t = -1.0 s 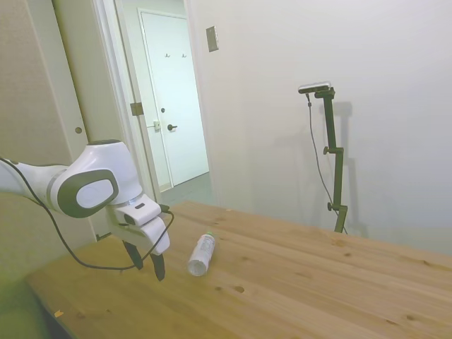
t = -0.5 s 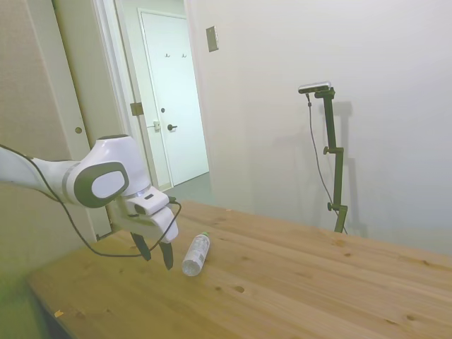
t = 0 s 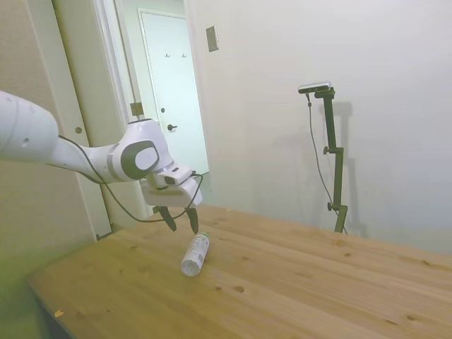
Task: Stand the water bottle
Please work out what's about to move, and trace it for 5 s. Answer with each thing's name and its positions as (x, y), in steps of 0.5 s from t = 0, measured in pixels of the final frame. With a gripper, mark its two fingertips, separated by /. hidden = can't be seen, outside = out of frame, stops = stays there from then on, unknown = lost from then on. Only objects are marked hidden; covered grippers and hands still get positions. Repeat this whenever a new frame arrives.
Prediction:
white water bottle with green cap: (196, 254) (196, 255) (197, 255) (197, 255) (197, 255) (199, 244) (201, 232) (209, 224) (223, 224) (239, 227) (251, 229)
gripper: (196, 232)/(176, 229) (208, 221)/(189, 220) (214, 234)/(195, 233) (216, 240)/(198, 240) (215, 241)/(201, 240) (212, 240)/(205, 239) (213, 214)/(209, 212) (213, 199)/(208, 197) (246, 190)/(242, 188) (257, 204)/(254, 201) (256, 203)/(252, 200)

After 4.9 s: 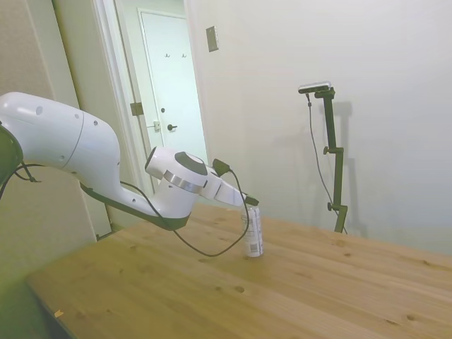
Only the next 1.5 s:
gripper: (256, 203)/(252, 200) (257, 207)/(248, 201) (240, 209)/(227, 200) (184, 230)/(170, 221)

